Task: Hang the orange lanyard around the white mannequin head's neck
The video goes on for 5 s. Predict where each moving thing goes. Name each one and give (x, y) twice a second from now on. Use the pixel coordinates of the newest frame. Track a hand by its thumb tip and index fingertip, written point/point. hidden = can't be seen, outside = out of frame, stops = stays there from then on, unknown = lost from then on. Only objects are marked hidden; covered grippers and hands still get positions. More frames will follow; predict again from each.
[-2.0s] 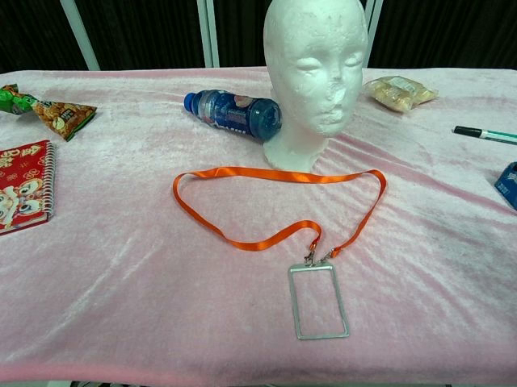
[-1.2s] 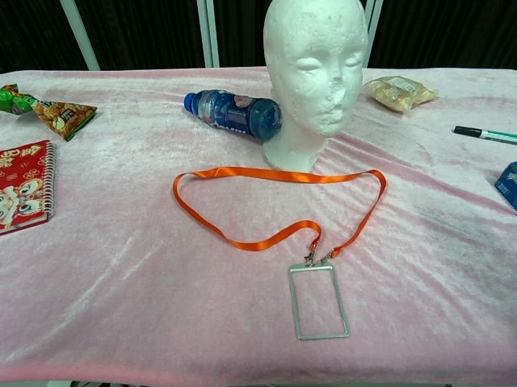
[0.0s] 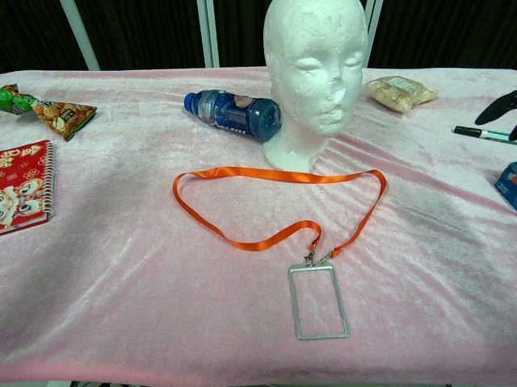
right robot hand: (511, 165)/(477, 123) (406, 176)/(389, 138) (380, 175)/(371, 146) (364, 182)/(356, 159) (358, 181)/(354, 165) (357, 179)/(356, 168) (356, 178)/(355, 170) (355, 177)/(355, 170) (355, 175)/(355, 171) (349, 174)/(350, 170) (351, 176)/(352, 171)

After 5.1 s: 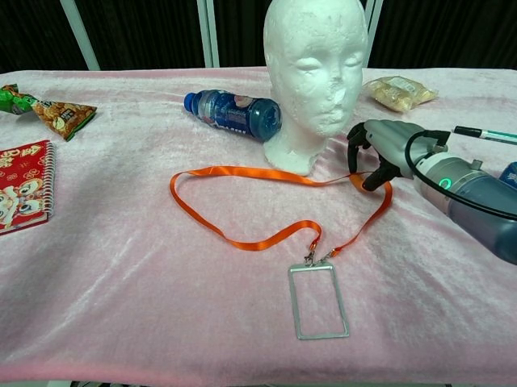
orange lanyard with badge holder: (288, 231) (287, 230) (289, 229) (289, 228) (290, 227) (291, 228) (292, 228) (292, 228) (292, 228) (293, 227) (299, 217)
left robot hand: outside (120, 108)/(124, 86) (171, 150)/(171, 132) (195, 173)/(195, 155) (199, 180)/(199, 162) (195, 177)/(195, 165) (194, 175)/(193, 167) (192, 176)/(192, 169) (191, 176)/(190, 170) (201, 173)/(199, 167) (216, 156)/(213, 149)
right robot hand: (351, 176)/(353, 172) (349, 172)/(351, 168) (356, 168)/(358, 164) (358, 163)/(360, 159) (361, 160)/(363, 156) (363, 161)/(365, 158) (364, 163)/(365, 160) (364, 164)/(366, 161) (366, 164)/(368, 161) (364, 160)/(366, 156) (369, 134)/(372, 130)

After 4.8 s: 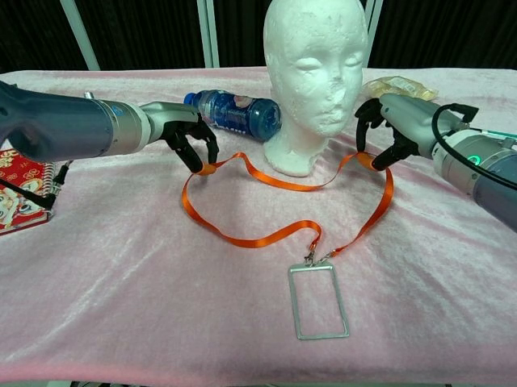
orange lanyard with badge holder: (294, 225) (305, 206) (324, 144) (321, 105) (312, 87) (305, 74) (300, 78) (296, 82) (306, 117) (318, 117) (327, 136)
left robot hand: (214, 168)/(212, 162) (218, 136)/(216, 129) (208, 54)/(217, 40) (208, 0)/(218, 0) (208, 0)/(216, 0) (204, 0)/(210, 0) (202, 5)/(202, 0) (198, 18)/(195, 10) (208, 56)/(199, 21) (206, 54)/(196, 5) (155, 34)/(151, 0)
right robot hand: (359, 155)/(361, 151) (385, 104)/(389, 99) (426, 25)/(432, 19) (420, 0)/(425, 0) (412, 0)/(416, 0) (402, 0)/(405, 0) (385, 0)/(388, 0) (376, 0)/(379, 0) (369, 14)/(372, 0) (390, 3)/(393, 0) outside

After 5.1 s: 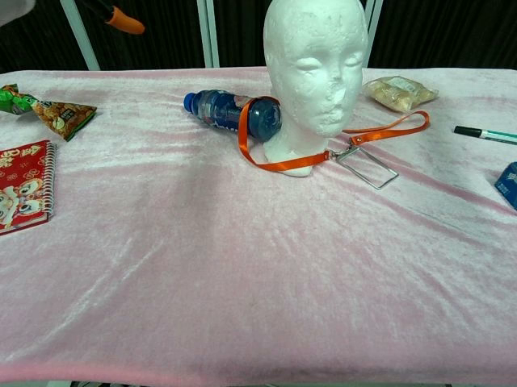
left robot hand: (143, 30)/(140, 0) (99, 37)/(101, 0) outside outside outside outside outside outside outside outside outside
right robot hand: outside (490, 21)/(489, 0) outside (481, 166)/(456, 149) (440, 169)/(419, 152) (405, 177)/(386, 161) (396, 189)/(379, 175) (393, 197)/(376, 183) (389, 205)/(372, 189) (391, 212)/(372, 198) (388, 219)/(368, 203)

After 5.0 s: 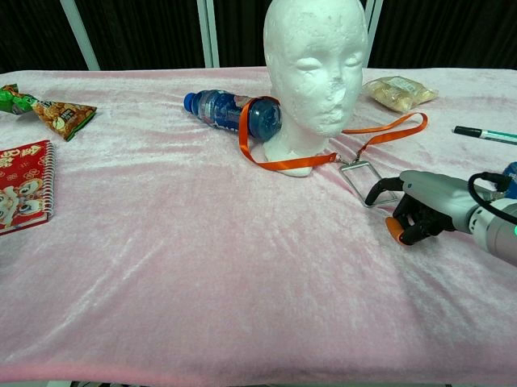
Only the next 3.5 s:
orange lanyard with badge holder: (330, 147) (330, 150) (330, 157) (330, 163) (330, 173) (330, 178) stops
right robot hand: (388, 219)/(368, 203) (383, 229)/(362, 212) (377, 239)/(354, 223) (375, 257)/(349, 240) (374, 283)/(344, 262) (380, 317)/(343, 293) (443, 273)/(404, 189) outside

